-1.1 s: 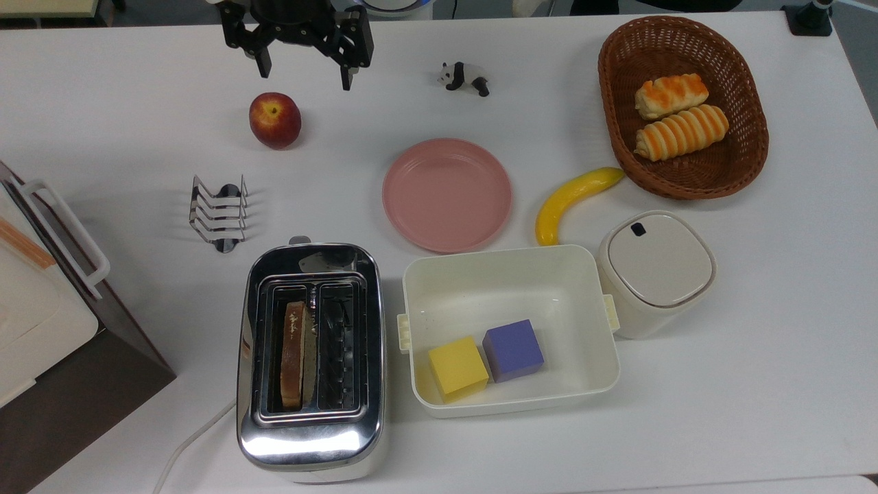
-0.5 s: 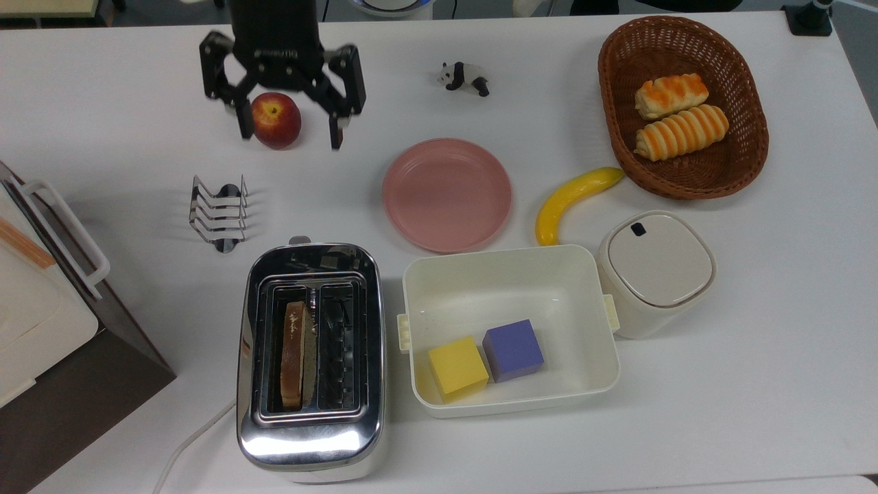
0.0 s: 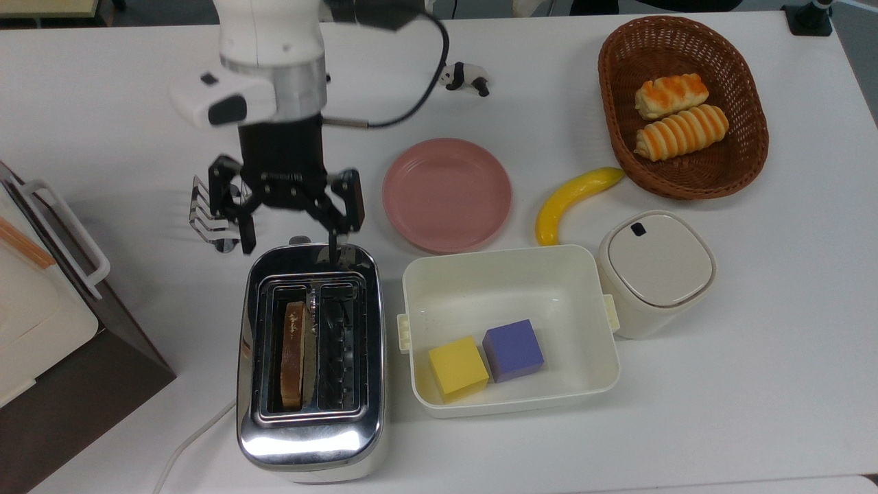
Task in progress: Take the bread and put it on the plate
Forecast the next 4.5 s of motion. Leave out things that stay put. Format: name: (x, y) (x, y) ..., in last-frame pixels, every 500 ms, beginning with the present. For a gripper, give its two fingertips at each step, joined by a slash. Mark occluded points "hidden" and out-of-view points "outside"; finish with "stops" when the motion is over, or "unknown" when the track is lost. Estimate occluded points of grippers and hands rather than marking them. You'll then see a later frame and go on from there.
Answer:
slice of bread: (300, 354) (300, 354) (291, 348) (295, 266) (359, 167) (428, 147) (446, 179) (424, 191) (438, 193) (465, 203)
gripper: (252, 246)/(331, 255) (255, 316)/(330, 325) (285, 328)/(301, 331) (266, 235)/(275, 236) (358, 90)/(366, 89) (449, 135)/(455, 133) (464, 183)/(469, 181) (442, 187)/(447, 186) (437, 187)/(462, 182) (433, 165)/(490, 160)

